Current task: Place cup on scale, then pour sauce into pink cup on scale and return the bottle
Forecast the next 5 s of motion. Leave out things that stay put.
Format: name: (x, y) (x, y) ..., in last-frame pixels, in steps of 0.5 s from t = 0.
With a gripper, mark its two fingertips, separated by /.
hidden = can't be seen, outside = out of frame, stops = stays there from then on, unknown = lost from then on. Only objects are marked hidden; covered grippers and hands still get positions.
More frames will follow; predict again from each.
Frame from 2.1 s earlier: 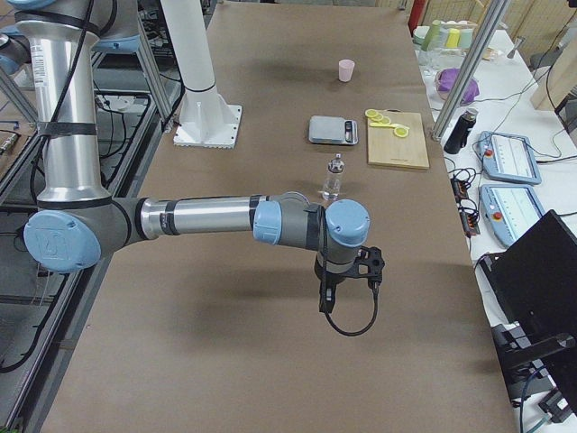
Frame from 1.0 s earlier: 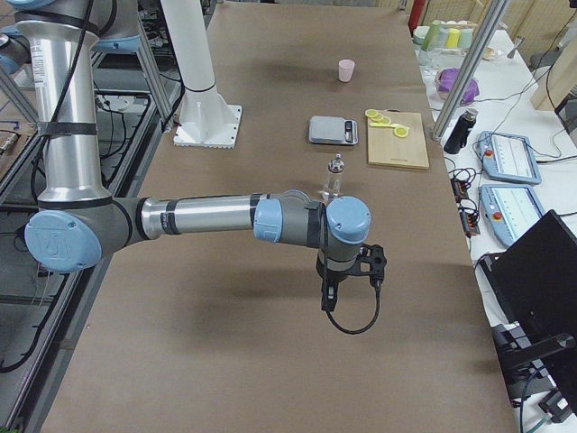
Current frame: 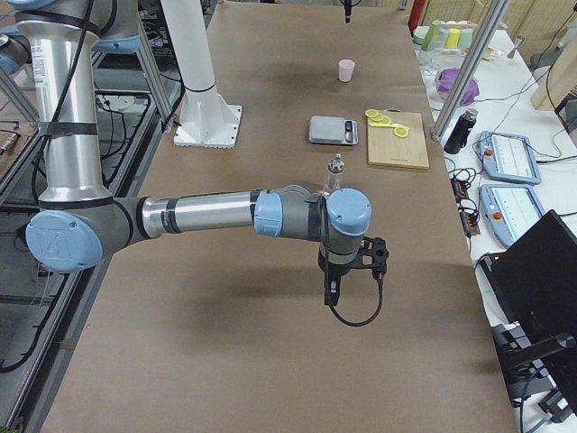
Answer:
pink plastic cup: (346, 70) (346, 70) (346, 70) (347, 70) (349, 70) (348, 77) (345, 89) (340, 103) (333, 114) (330, 117) (330, 117)
robot's left gripper: (345, 18)/(346, 27) (345, 42)/(347, 51) (345, 53)/(347, 62) (344, 60)/(346, 69) (343, 67)/(344, 72) (351, 64)/(351, 65) (351, 71)/(351, 71) (335, 103)/(335, 103) (327, 112)/(328, 112) (326, 114)/(326, 114) (326, 94)/(333, 102)
robot's right gripper: (330, 266)/(329, 299) (330, 266)/(329, 299) (330, 266)/(329, 299) (331, 264)/(330, 297) (331, 263)/(330, 295) (334, 258)/(334, 290) (345, 246)/(346, 279) (347, 240)/(349, 273) (347, 232)/(350, 264) (346, 226)/(350, 257) (351, 201)/(358, 231)

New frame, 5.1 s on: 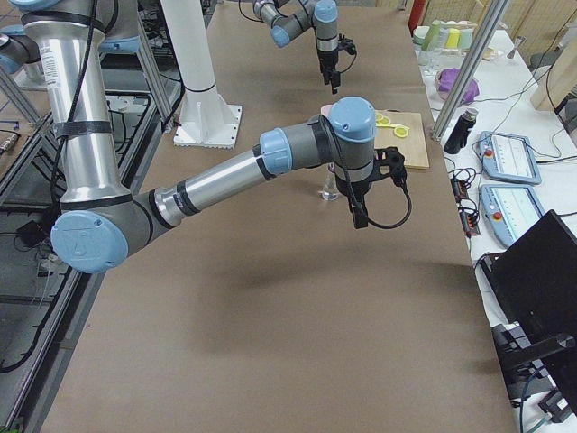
clear glass sauce bottle: (333, 180) (333, 180) (333, 180) (333, 180) (333, 180) (333, 180) (333, 180) (333, 180) (333, 180) (336, 174) (344, 165)
robot's left gripper: (327, 87)/(334, 96) (333, 56)/(340, 66) (335, 46)/(341, 56) stops
robot's right gripper: (351, 193)/(359, 223) (335, 133)/(340, 159) (314, 136)/(318, 159) (305, 156)/(307, 176) (312, 167)/(315, 186) (321, 173)/(323, 190) (324, 177)/(327, 194) (327, 177)/(330, 192) (331, 176)/(334, 191) (336, 172)/(339, 187) (344, 169)/(347, 179)

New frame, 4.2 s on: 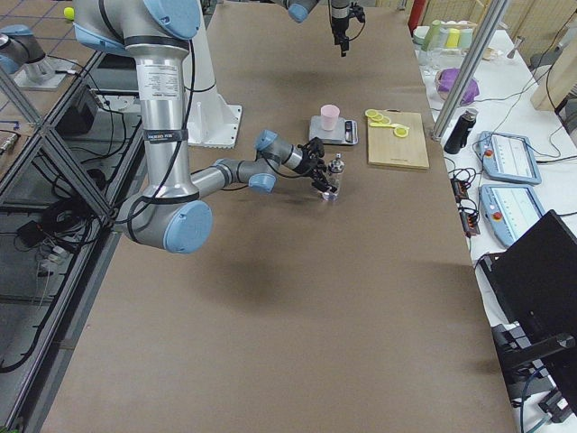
clear glass sauce bottle: (333, 180) (340, 170) (347, 160) (348, 150) (341, 140) (337, 130) (343, 126) (344, 125) (343, 126) stops
robot's right gripper: (333, 175)/(336, 191) (340, 171)/(342, 183) (350, 163)/(354, 173) (353, 148)/(360, 150) (338, 142)/(346, 135) (340, 135)/(347, 124) (348, 128)/(352, 115) (350, 128)/(353, 114) (349, 131)/(351, 116) (348, 131)/(350, 117) (347, 132)/(351, 122)

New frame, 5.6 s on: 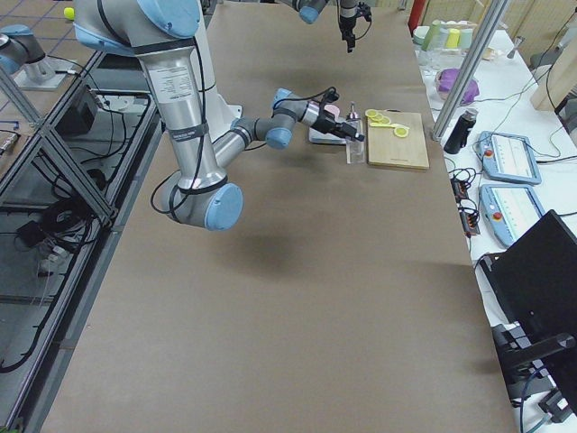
clear glass sauce bottle: (354, 138) (352, 169) (350, 188) (348, 197) (346, 204) (346, 205) (345, 206) (343, 206) (343, 206) (343, 206) hidden
robot's right gripper: (357, 141)/(364, 140) (358, 169)/(363, 178) (353, 190)/(357, 204) (352, 195)/(356, 209) (352, 199)/(355, 213) (352, 201)/(355, 215) (350, 199)/(354, 215) (344, 199)/(350, 219) (320, 196)/(326, 216) (306, 191)/(313, 213) (322, 205)/(331, 230)

